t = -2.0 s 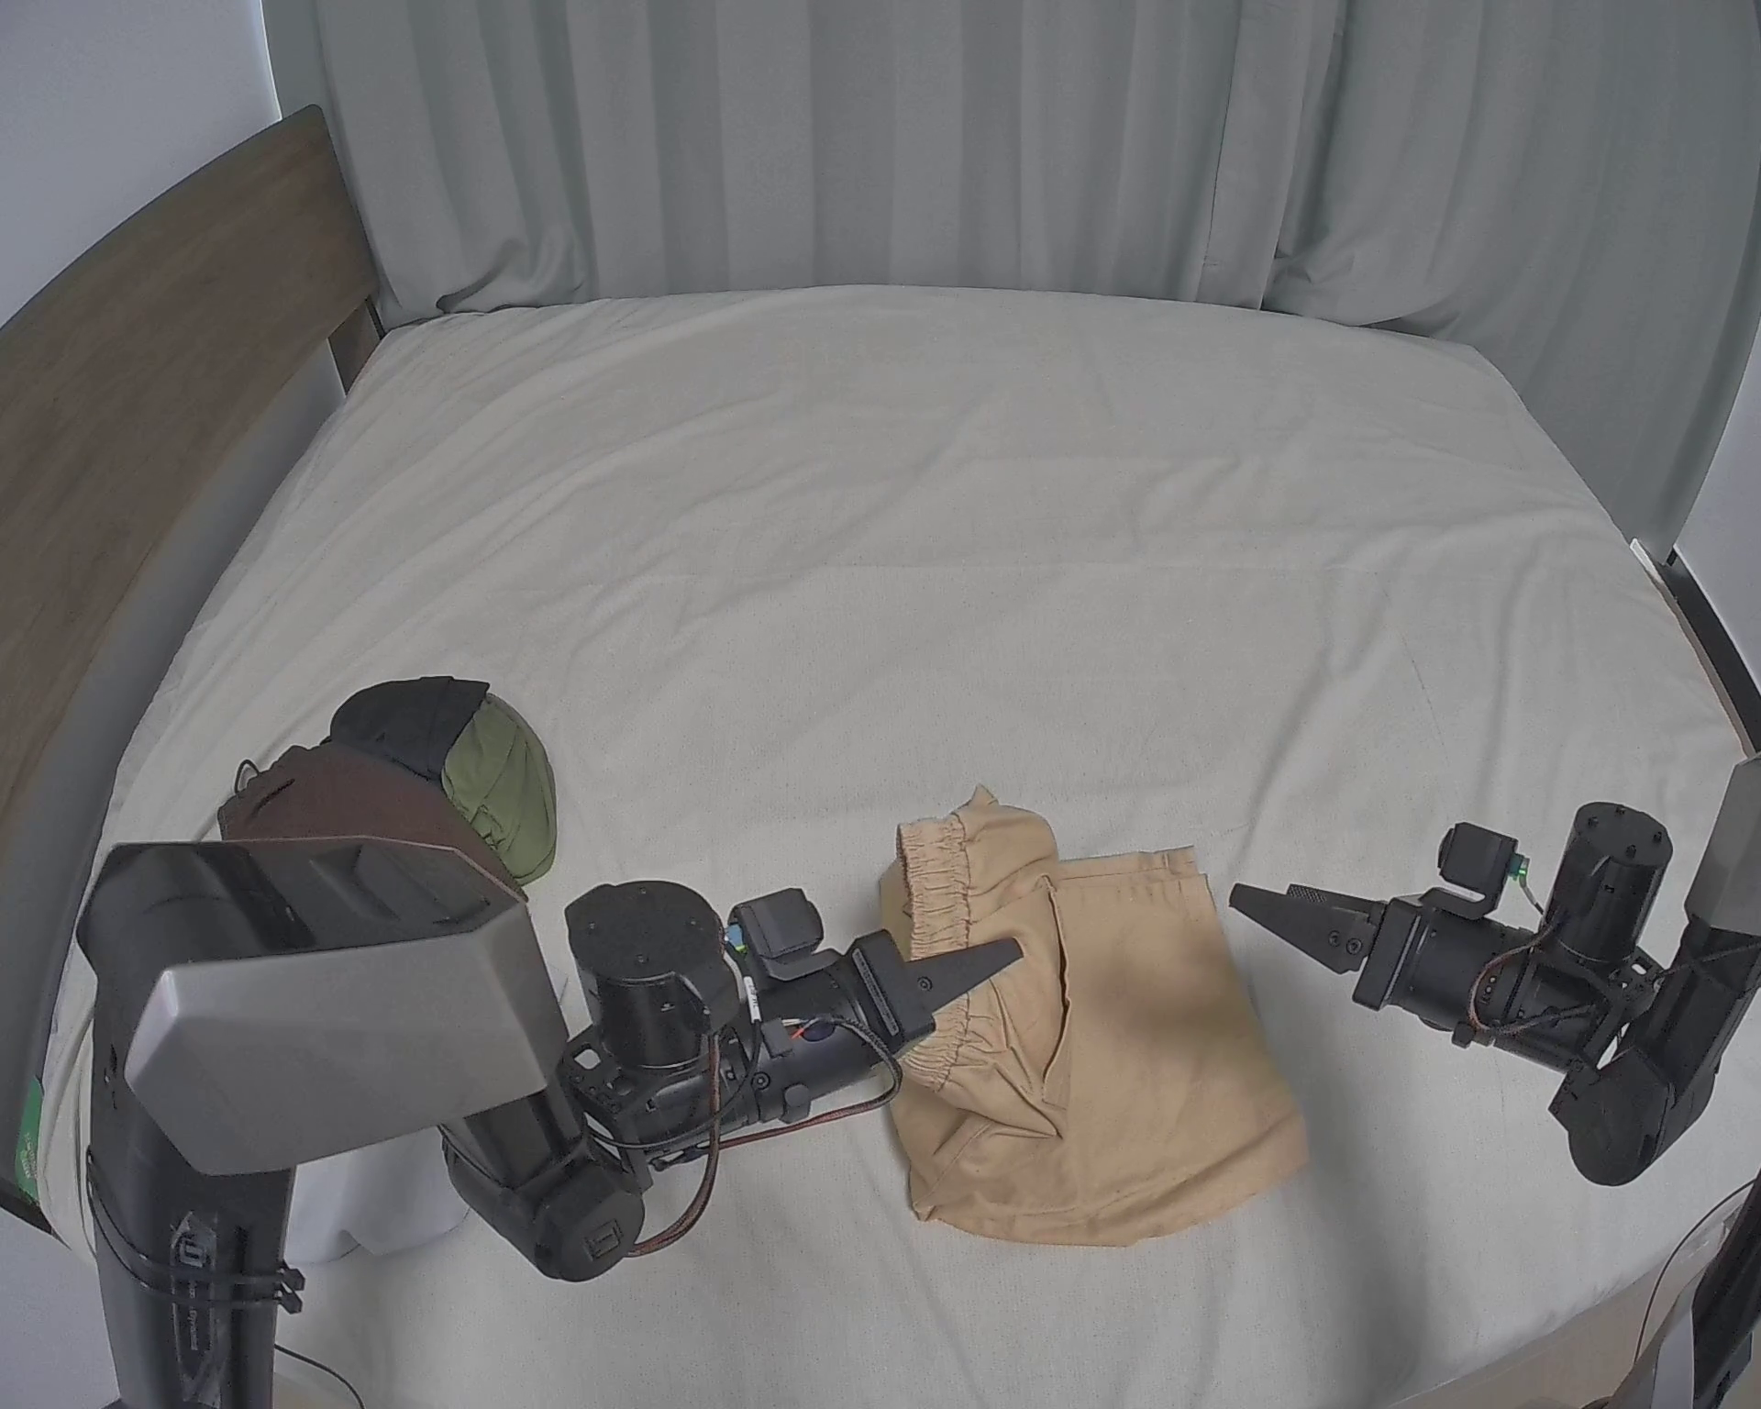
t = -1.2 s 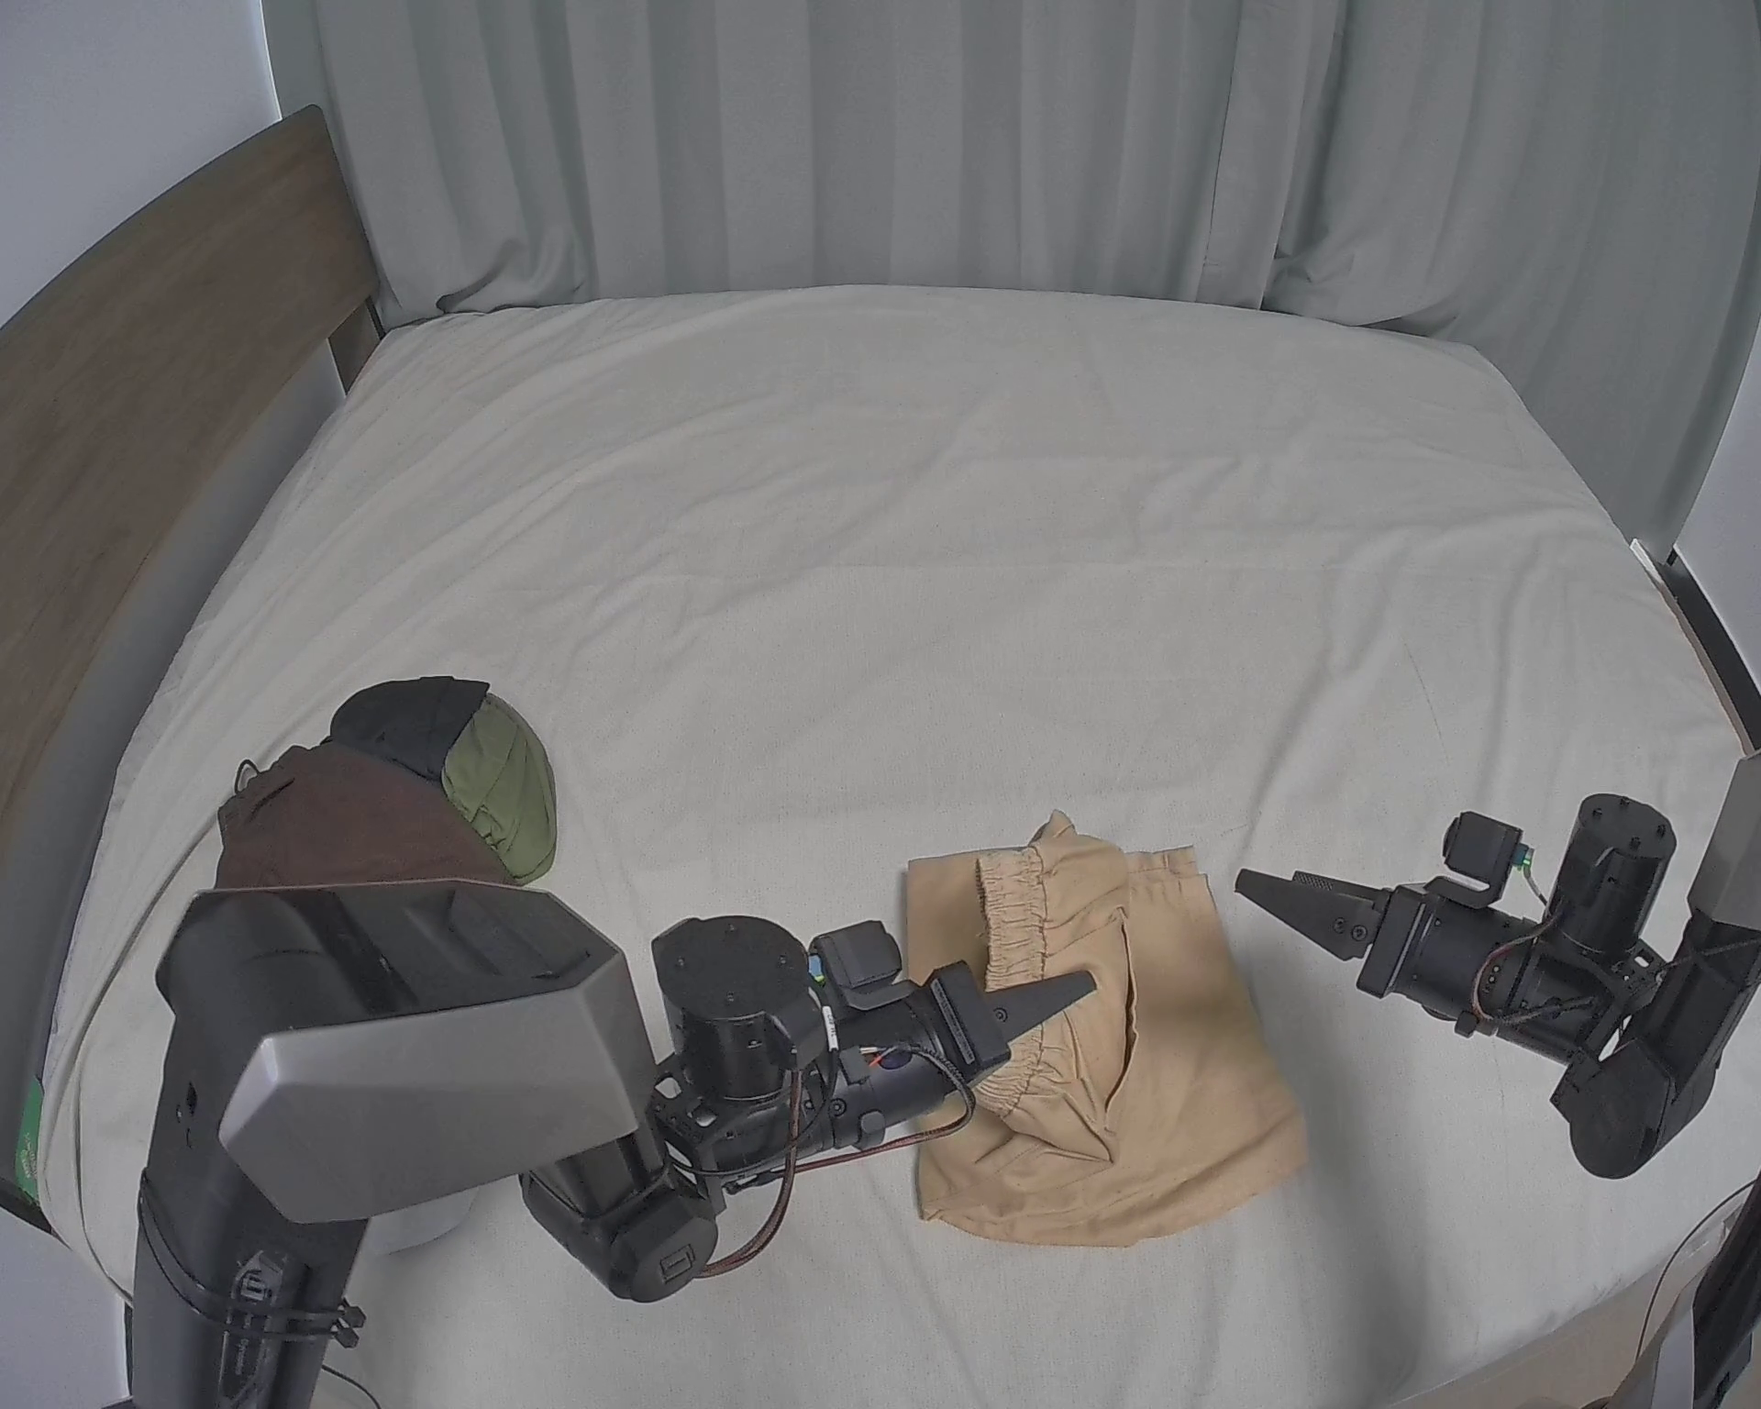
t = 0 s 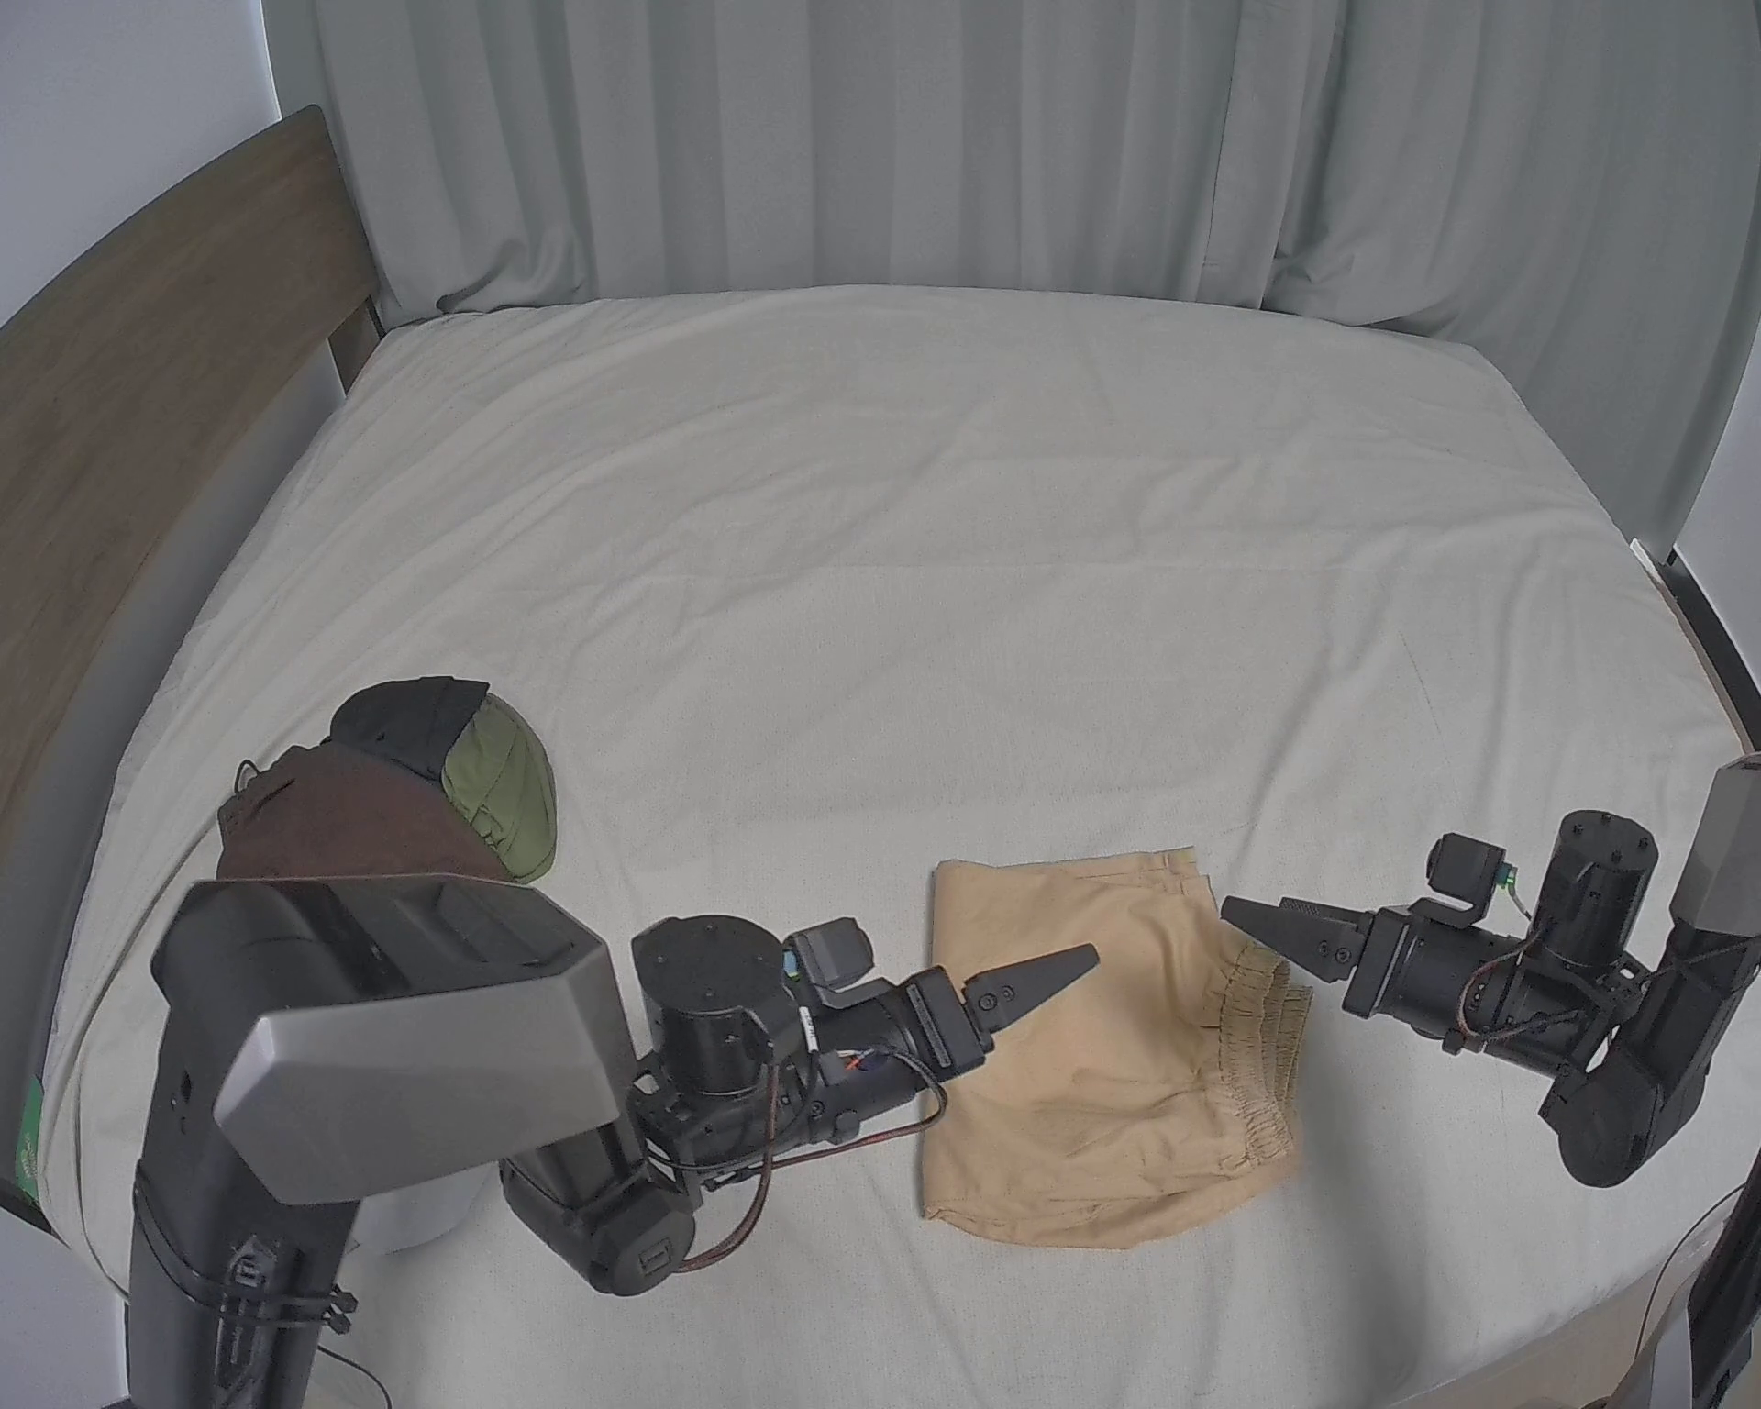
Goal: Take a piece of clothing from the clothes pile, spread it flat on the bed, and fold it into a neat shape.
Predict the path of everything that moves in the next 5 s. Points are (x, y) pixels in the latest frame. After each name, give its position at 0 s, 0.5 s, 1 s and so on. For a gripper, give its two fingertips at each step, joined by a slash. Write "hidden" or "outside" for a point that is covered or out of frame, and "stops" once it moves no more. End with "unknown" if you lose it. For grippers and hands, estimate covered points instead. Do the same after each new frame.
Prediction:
robot's left gripper: (1009, 1002)/(1089, 960) (835, 952)/(936, 960) (690, 887)/(797, 973) (559, 860)/(651, 959) (527, 857)/(616, 955) (534, 876)/(623, 975) (536, 882)/(625, 981) (539, 883)/(628, 983) (541, 889)/(630, 989) (546, 897)/(635, 998) (549, 902)/(637, 1004)
robot's right gripper: (1228, 902)/(1284, 900) (1182, 986)/(1245, 980) (1154, 1028)/(1223, 1018) (1148, 1101)/(1222, 1081) (1137, 1178)/(1217, 1153) (1137, 1070)/(1218, 1056) (1153, 990)/(1237, 995) (1151, 1001)/(1235, 1005) (1187, 1087)/(1271, 1064) (1219, 1140)/(1303, 1118) (1205, 1160)/(1288, 1139)

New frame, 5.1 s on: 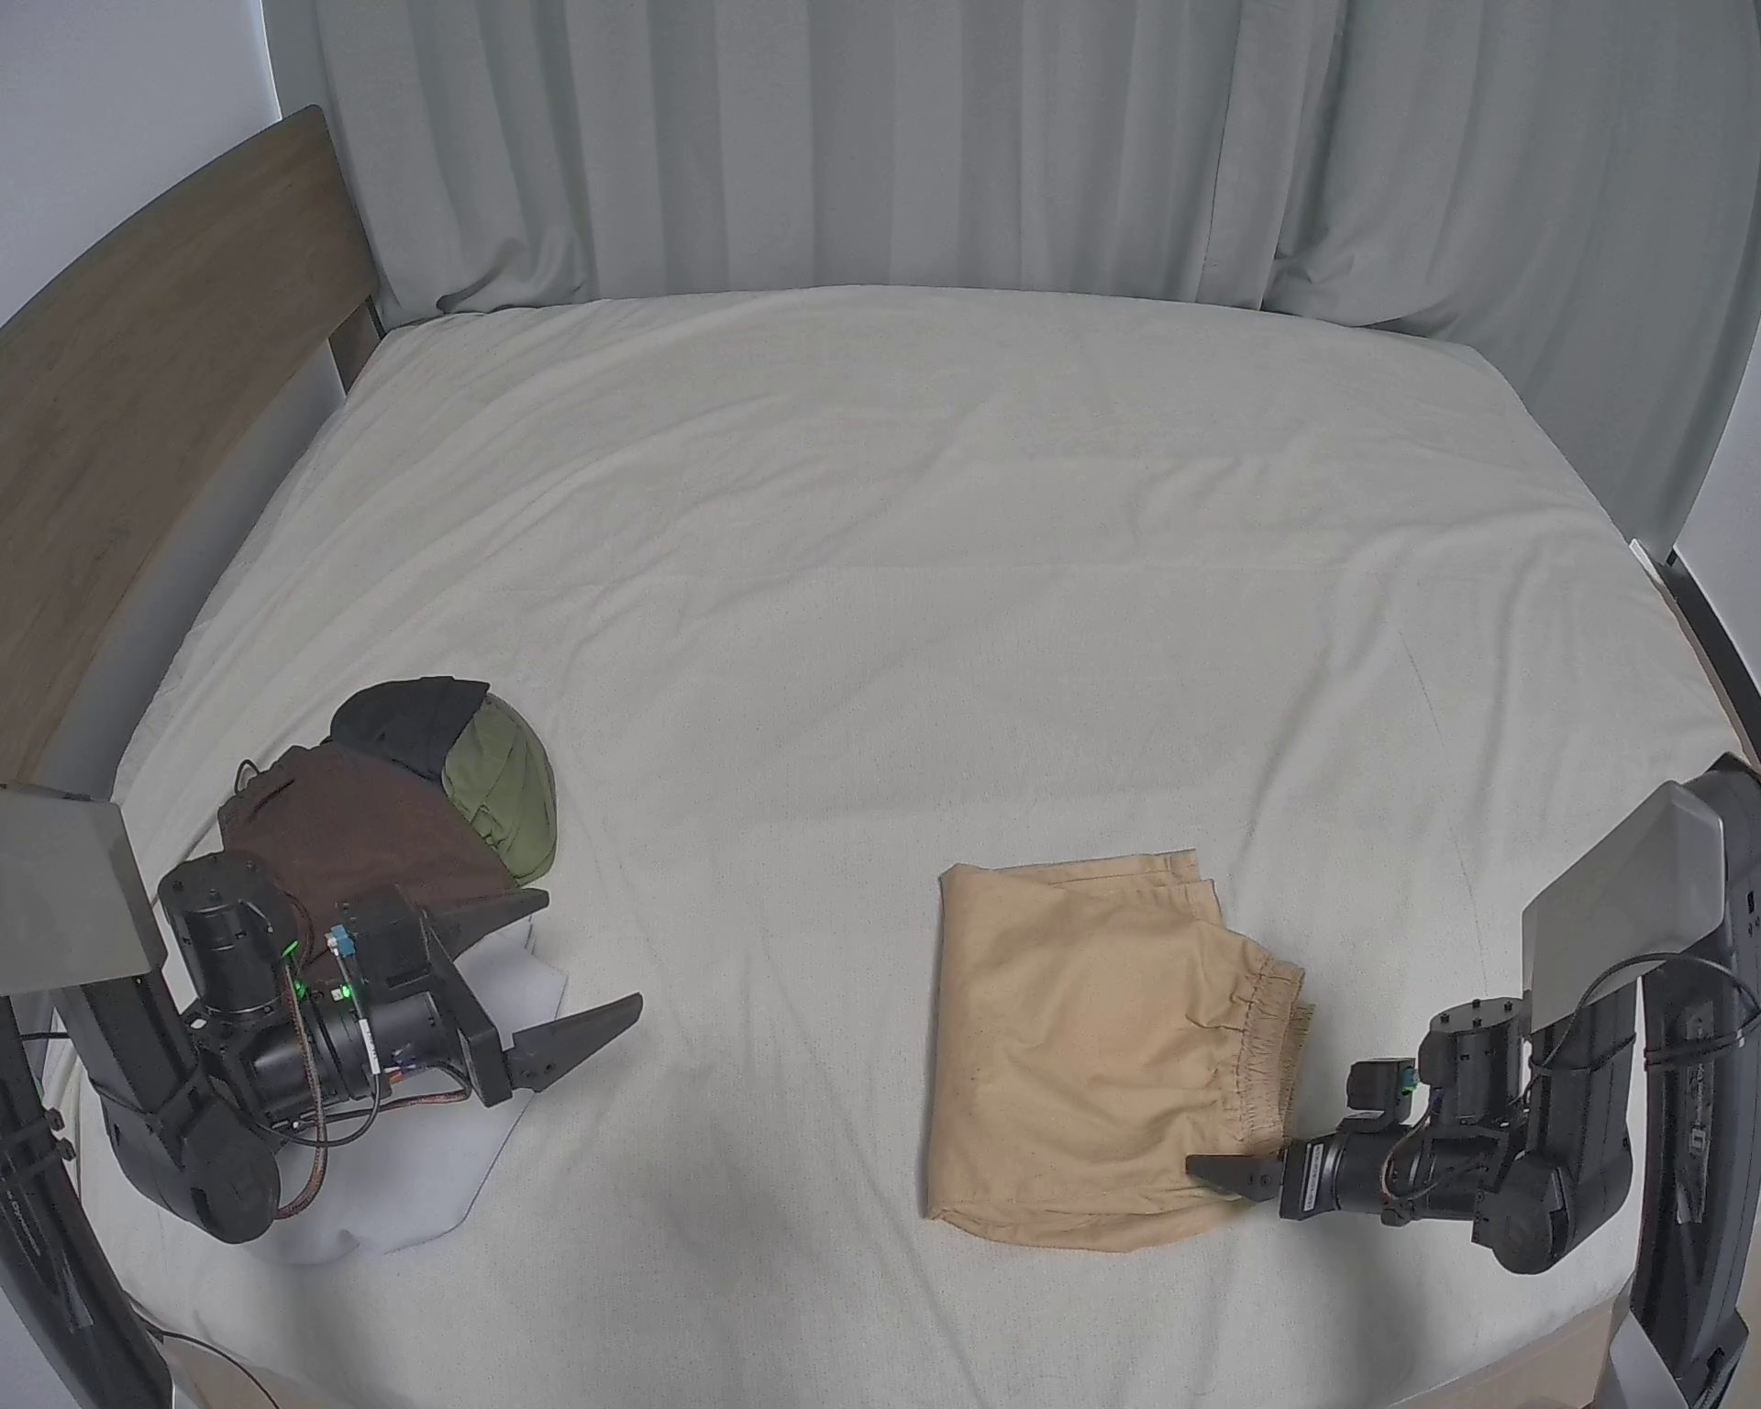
tan shorts: (1103, 1057) (1103, 1057) (1103, 1054) (1106, 1048) (1090, 1046) (1092, 1035) (1090, 1035) (1092, 1035) (1080, 967) (1067, 899) (1052, 840)
robot's right gripper: (1194, 1160)/(1277, 1142) (1159, 1156)/(1242, 1144) (1170, 1146)/(1231, 1138) (1194, 1144)/(1207, 1142) (1169, 1115)/(1183, 1111) (1172, 1073)/(1185, 1068) (1176, 1044)/(1188, 1037) (1185, 1021)/(1195, 1013) (1190, 982)/(1200, 973) (1167, 854)/(1176, 847) (1142, 771)/(1151, 765)

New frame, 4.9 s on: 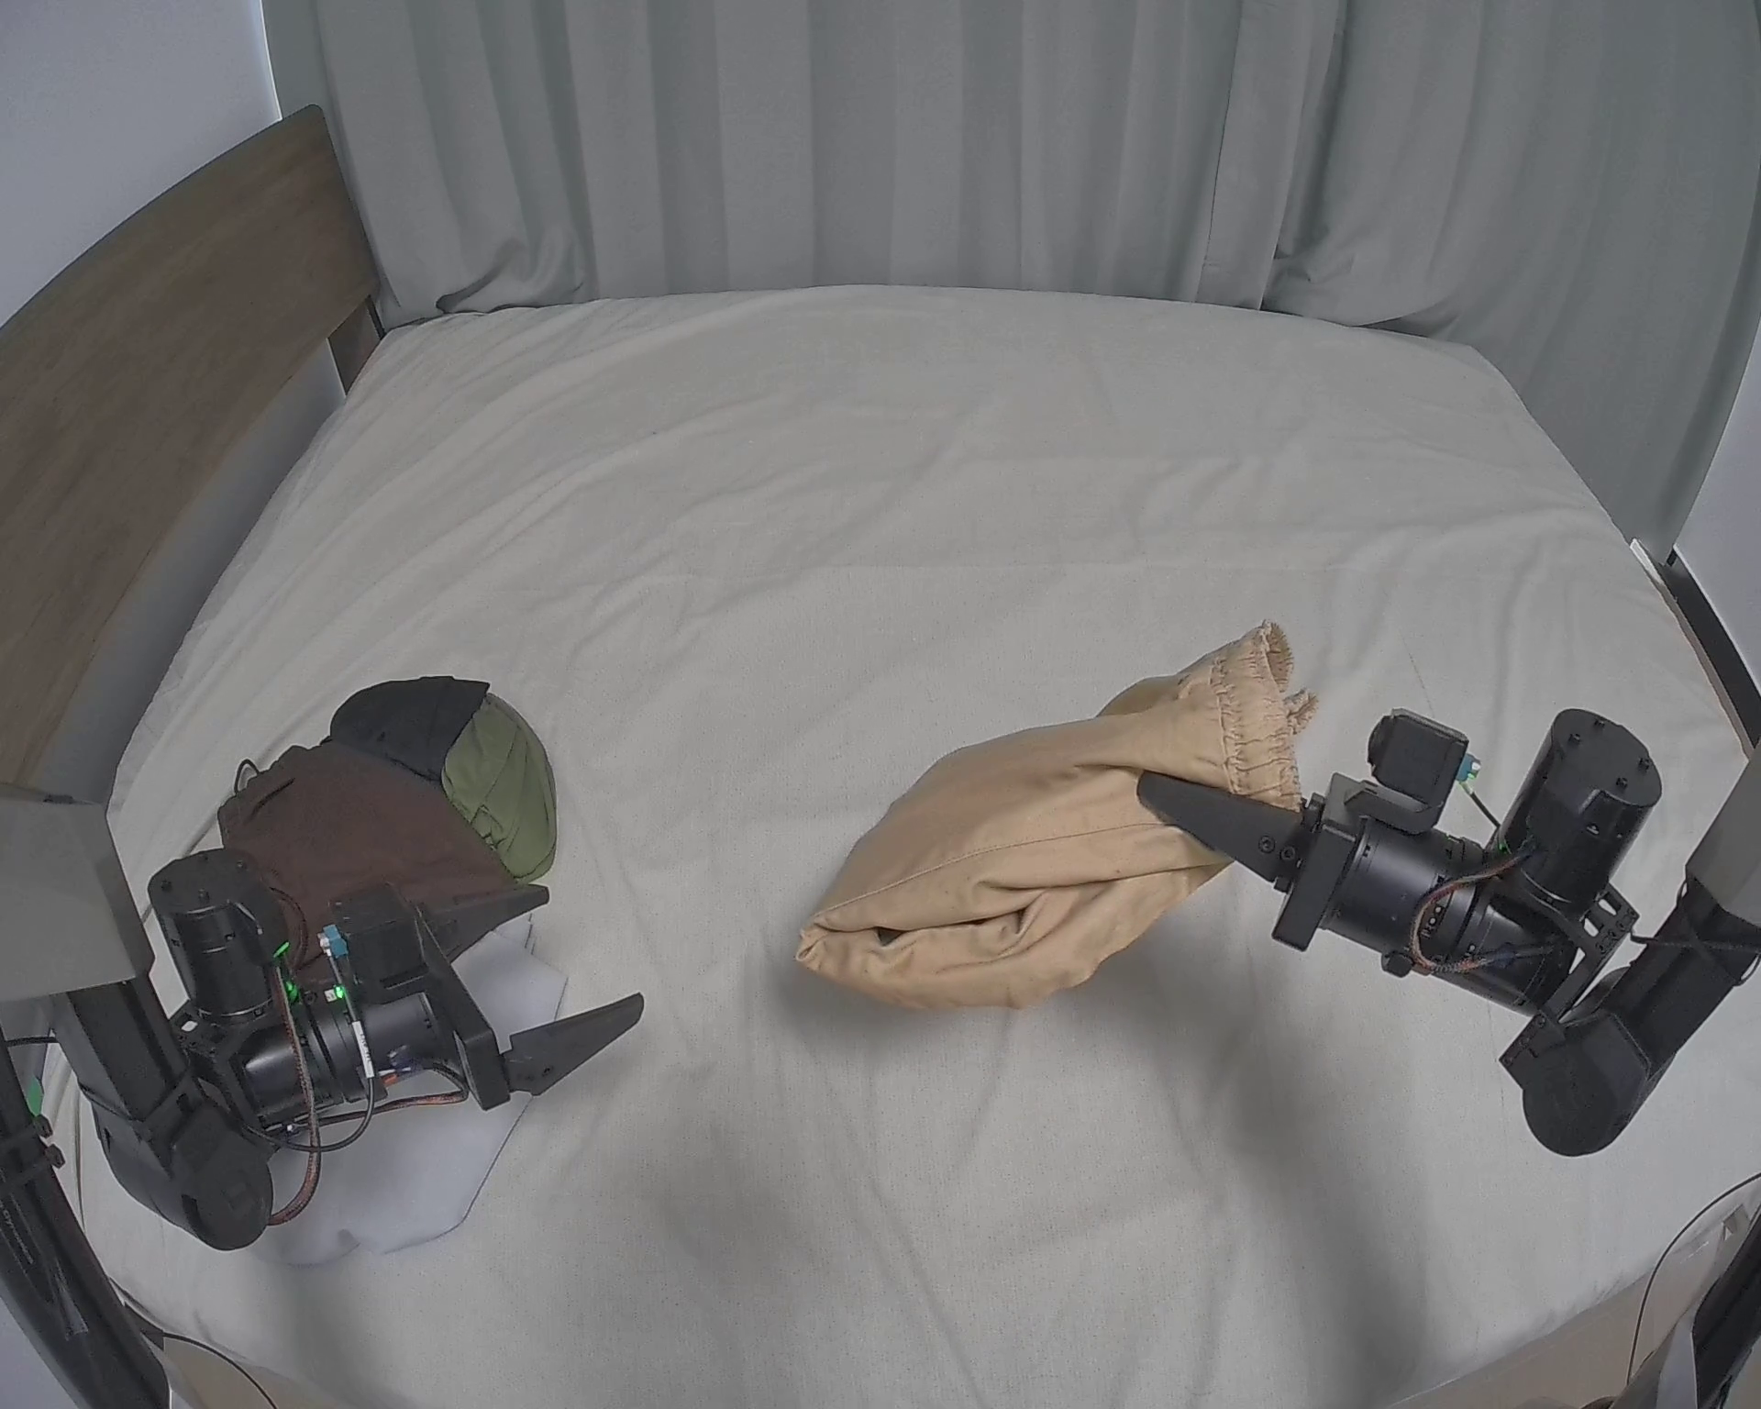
tan shorts: (1057, 845) (1033, 812) (1003, 739) (984, 658) (979, 657) (974, 656) (971, 690) (971, 779) stops
robot's right gripper: (1147, 775)/(1155, 769) (1120, 747)/(1129, 742) (1081, 681)/(1090, 680) (1048, 565)/(1058, 569) (1037, 529)/(1046, 533) (1042, 491)/(1051, 496) (1021, 690)/(1030, 693) (1036, 842)/(1047, 842) (1044, 870)/(1109, 866) (1106, 800)/(1170, 795) (1036, 833)/(1103, 822)

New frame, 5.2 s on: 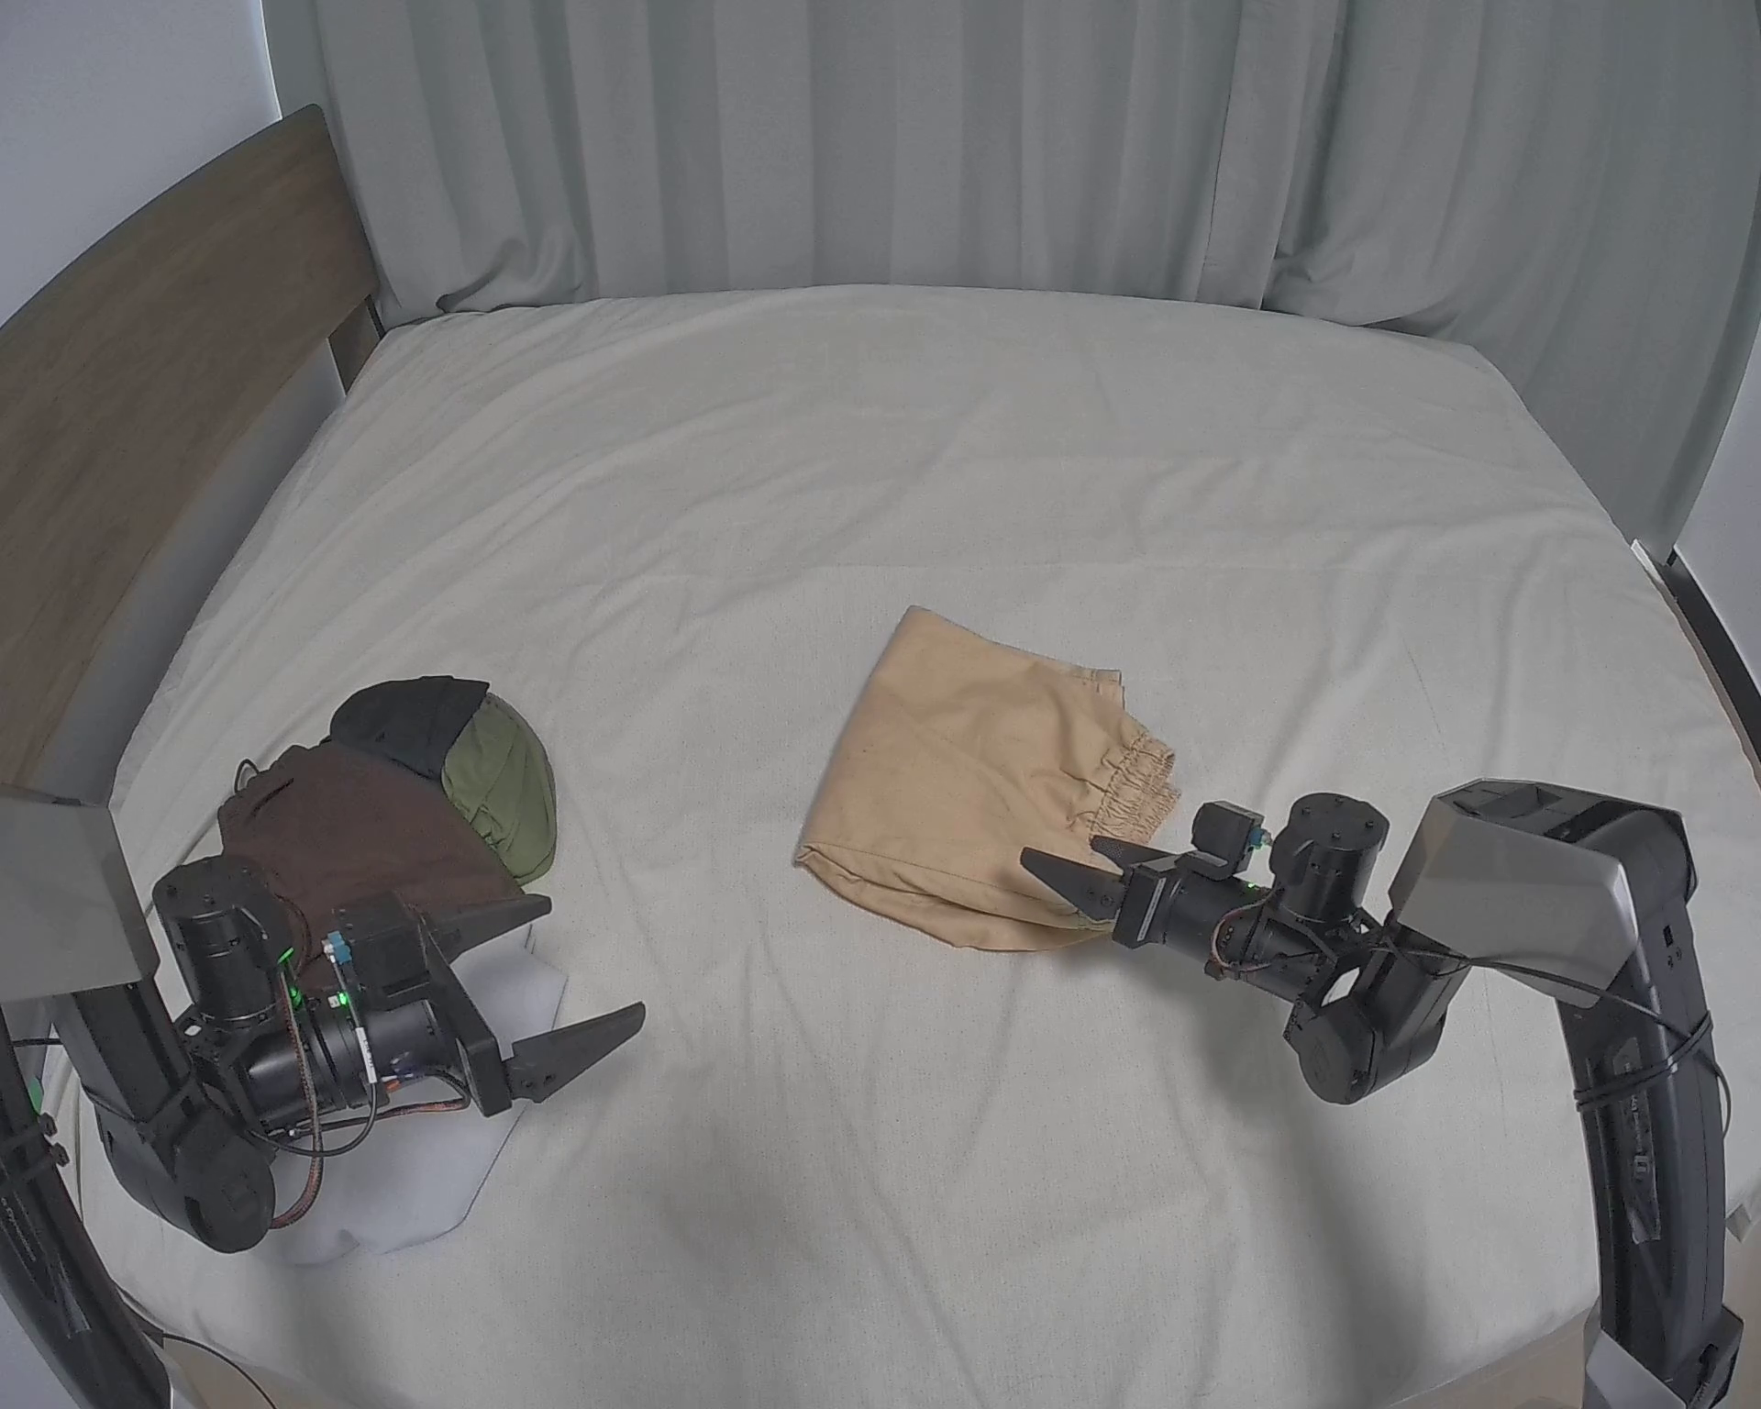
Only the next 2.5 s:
robot's left gripper: (551, 909)/(640, 1014) (592, 894)/(683, 1022) (509, 767)/(621, 960) (256, 698)/(372, 900) (140, 956)/(266, 1123) (104, 1184)/(237, 1259)
robot's right gripper: (1028, 851)/(1096, 839) (1051, 778)/(1126, 763) (1326, 706)/(1396, 658) (1672, 833)/(1696, 733) (1657, 1137)/(1727, 1043) (1646, 1186)/(1741, 1118)

